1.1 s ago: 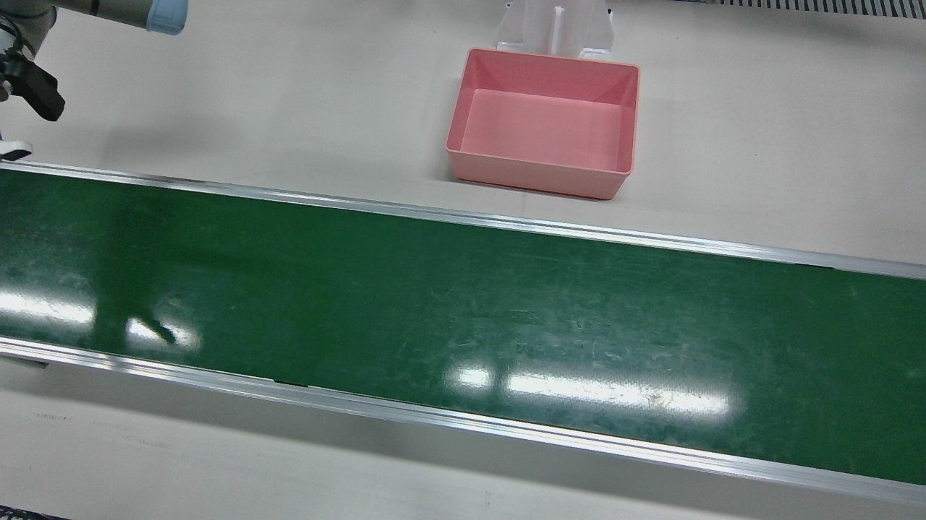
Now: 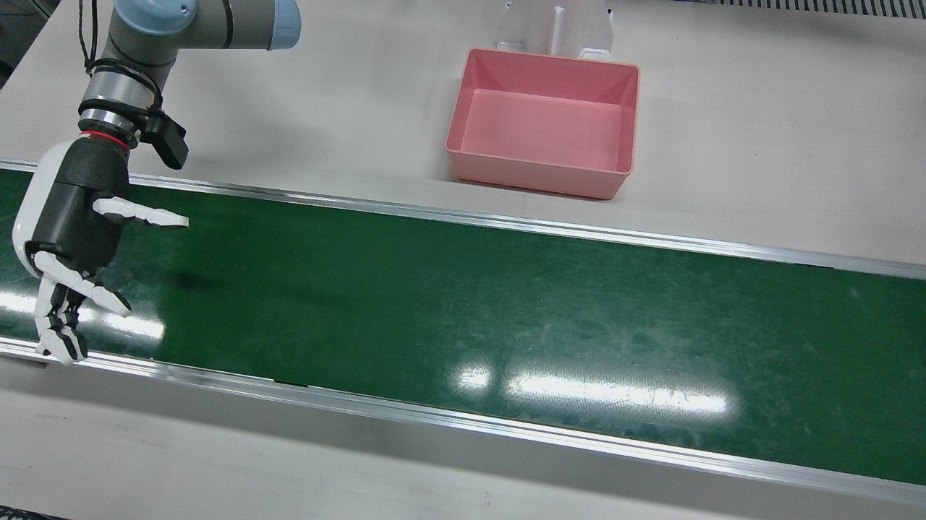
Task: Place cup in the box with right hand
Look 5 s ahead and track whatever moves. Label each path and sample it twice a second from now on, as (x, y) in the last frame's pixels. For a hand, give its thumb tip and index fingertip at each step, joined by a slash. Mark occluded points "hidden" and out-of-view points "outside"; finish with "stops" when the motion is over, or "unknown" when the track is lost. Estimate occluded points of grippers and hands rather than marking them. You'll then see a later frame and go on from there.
blue plastic cup: hidden hidden (762, 348) (690, 338) (579, 322) (475, 307) (389, 295) (319, 283) (250, 272) (236, 231) (297, 148)
white and black robot hand: (188, 222)/(129, 311) (217, 231)/(158, 323) (246, 239)/(187, 336) (259, 241)/(201, 339) (262, 242)/(206, 338) (265, 248)/(212, 338) (267, 248)/(218, 335) (270, 241)/(221, 329) (272, 234)/(225, 324) (296, 200)/(257, 284) (349, 130)/(327, 199)

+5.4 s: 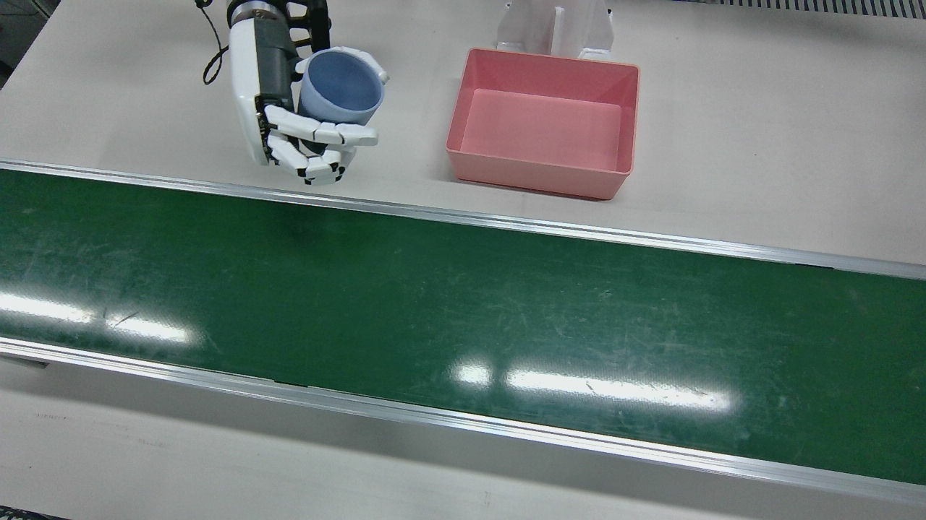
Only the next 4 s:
blue plastic cup: (340, 90) (401, 84) (462, 79) (512, 80) (498, 113) (488, 139) stops
white and black robot hand: (386, 79)/(378, 139) (435, 69)/(438, 131) (485, 58)/(498, 122) (525, 45)/(548, 113) (514, 20)/(539, 96) (480, 0)/(500, 84) (404, 0)/(407, 85) outside outside

